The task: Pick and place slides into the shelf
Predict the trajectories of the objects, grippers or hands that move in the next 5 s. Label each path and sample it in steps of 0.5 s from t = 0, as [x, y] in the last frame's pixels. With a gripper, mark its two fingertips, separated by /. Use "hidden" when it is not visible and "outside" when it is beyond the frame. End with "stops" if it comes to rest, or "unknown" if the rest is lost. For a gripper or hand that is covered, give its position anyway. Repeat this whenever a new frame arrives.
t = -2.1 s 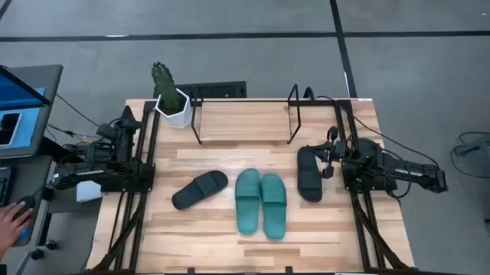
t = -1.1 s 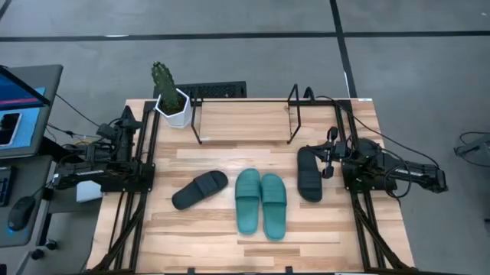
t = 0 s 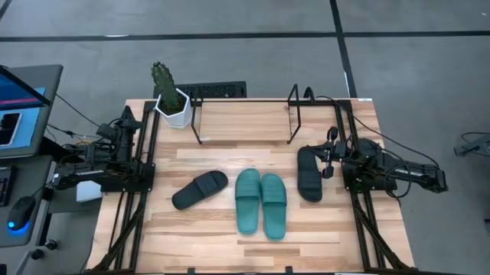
robot's left gripper: [128, 104]/[128, 104] [128, 104]/[128, 104] [128, 106]/[128, 106] [129, 107]/[129, 107] [162, 119]/[162, 119] [168, 175]/[168, 175] [165, 183]/[165, 183] [163, 184]/[160, 191] [168, 195]/[162, 203] [178, 199]/[172, 207] [178, 202]/[171, 209]

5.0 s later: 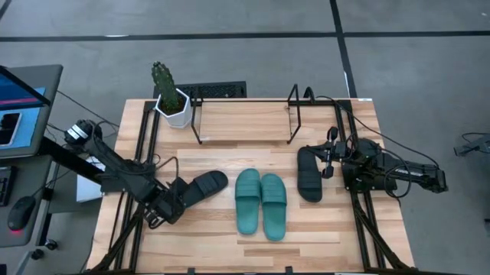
black slide sandal: [200, 190] [200, 190] [200, 189] [200, 189] [202, 190] [210, 189] [212, 181] [214, 172] [215, 153] [214, 120] [210, 100]
robot's left gripper: [178, 202]/[171, 209] [178, 202]/[172, 208] [181, 203]/[178, 207] [179, 207]/[179, 207] [180, 206]/[180, 206] [192, 216]/[192, 216] [188, 210]/[188, 210] [200, 206]/[200, 206] [212, 178]/[212, 178] [215, 144]/[215, 144] [211, 128]/[211, 128]

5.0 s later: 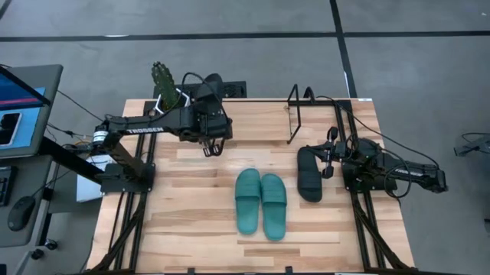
black slide sandal: [210, 100] [221, 116] [214, 114] [216, 116] [221, 120] [220, 123] [214, 122] [212, 121] stops
robot's left gripper: [211, 128]/[211, 128] [220, 140]/[220, 140] [213, 137]/[213, 137] [213, 138]/[213, 138] [220, 143]/[220, 143] [214, 151]/[214, 151] [210, 143]/[210, 143] stops

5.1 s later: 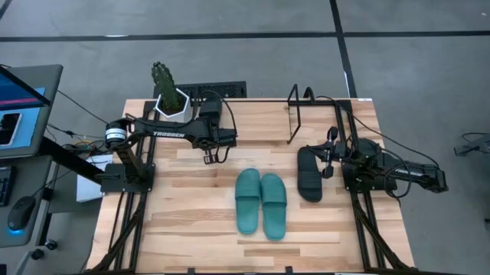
robot's left gripper: [208, 140]/[208, 140] [208, 139]/[208, 140] [207, 139]/[207, 140] [207, 139]/[208, 143] [203, 139]/[205, 146] [202, 148]/[202, 155] [220, 169]/[221, 178] [213, 181]/[214, 190] [211, 149]/[215, 155] [221, 148]/[224, 153] [222, 148]/[225, 154]

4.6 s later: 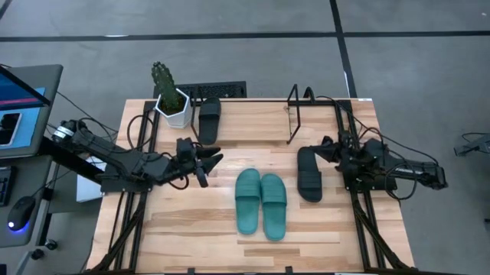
robot's left gripper: [222, 148]/[225, 154] [222, 148]/[225, 154] [221, 144]/[224, 150] [221, 144]/[224, 150] [221, 144]/[224, 150] [222, 146]/[225, 152] [224, 149]/[226, 156] [227, 167]/[227, 176] [225, 180]/[222, 189] [224, 183]/[221, 192] [224, 185]/[221, 194]
robot's right gripper: [311, 148]/[311, 148] [327, 141]/[327, 141] [343, 125]/[343, 125] [331, 133]/[331, 133] [336, 163]/[336, 163] [329, 175]/[329, 175] [327, 182]/[327, 182] [309, 193]/[309, 193] [304, 181]/[304, 181] [324, 166]/[324, 166] [328, 162]/[328, 162]

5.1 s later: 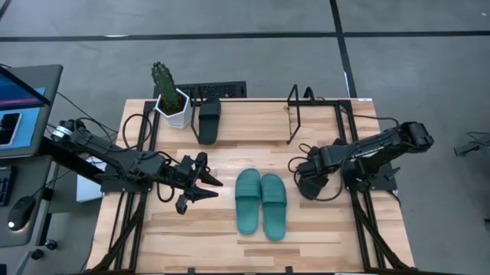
black slide sandal: [316, 173] [316, 173] [316, 173] [314, 176] [307, 185] [302, 191] [298, 197] [295, 200] stops
teal slide sandal: [247, 201] [247, 201] [247, 201] [247, 201] [246, 202] [240, 205] [237, 208] stops
teal slide sandal: [274, 206] [274, 206] [274, 206] [274, 206] [273, 206] [265, 204] [260, 203] stops
robot's left gripper: [224, 186]/[220, 195] [223, 188]/[220, 197] [223, 189]/[219, 198] [222, 192]/[218, 200] [222, 193]/[218, 202] [220, 198]/[215, 206] [219, 200]/[214, 208] stops
robot's right gripper: [329, 162]/[329, 162] [329, 179]/[329, 179] [327, 171]/[327, 171] [328, 164]/[328, 164] [323, 182]/[323, 182] [306, 186]/[306, 186] [292, 200]/[292, 200] [288, 187]/[288, 187] [304, 170]/[304, 170] [310, 188]/[311, 187] [304, 194]/[312, 187]

